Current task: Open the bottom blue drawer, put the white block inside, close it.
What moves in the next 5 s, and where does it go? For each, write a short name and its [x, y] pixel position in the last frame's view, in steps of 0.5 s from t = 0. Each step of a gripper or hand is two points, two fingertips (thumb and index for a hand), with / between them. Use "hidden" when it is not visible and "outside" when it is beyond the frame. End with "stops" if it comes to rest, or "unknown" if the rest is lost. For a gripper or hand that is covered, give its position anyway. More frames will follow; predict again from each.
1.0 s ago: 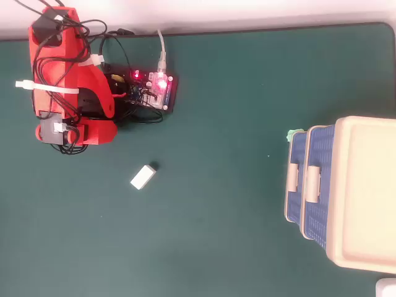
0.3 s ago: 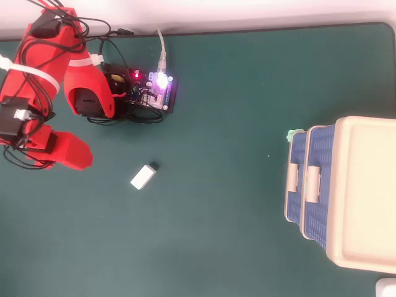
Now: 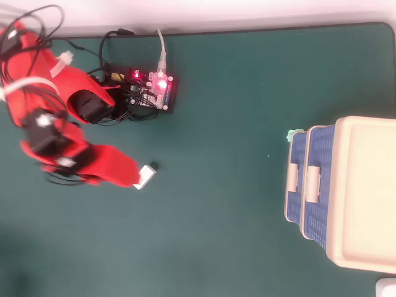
white block: [143, 177] [143, 177] [143, 177] [143, 177] [143, 177] [143, 177] [143, 177] [143, 177] [143, 177] [141, 191] [162, 202]
blue drawer with beige handle: [325, 182] [325, 182] [325, 182] [325, 182] [309, 180] [280, 176] [275, 175] stops
human hand: outside outside [14, 296]/[28, 290] [31, 292]/[42, 293] outside outside outside outside outside outside outside
gripper: [148, 156]/[140, 176] [234, 161]/[240, 171] [279, 172]/[284, 177] [296, 172]/[302, 177] [293, 174]/[295, 175] [224, 161]/[225, 162] [193, 170]/[198, 180] [138, 156]/[145, 175] [151, 165]/[153, 183] [151, 171]/[151, 178] [143, 190]/[142, 198]

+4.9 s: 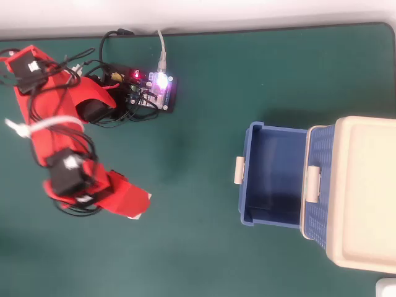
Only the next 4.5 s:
white block: [139, 205] [256, 189] [260, 170] [260, 170] [285, 172] hidden hidden hidden hidden hidden
blue drawer with beige handle: [275, 175] [275, 175] [275, 175] [275, 175] [301, 179] [321, 181] [325, 182] stops
gripper: [143, 188]/[141, 196] [246, 169]/[252, 175] [242, 159]/[258, 167] [204, 164]/[208, 186] [244, 158]/[257, 174] [274, 163]/[287, 178] [141, 177]/[128, 197] [131, 132]/[114, 138] [128, 129]/[109, 129] [127, 131]/[108, 126]

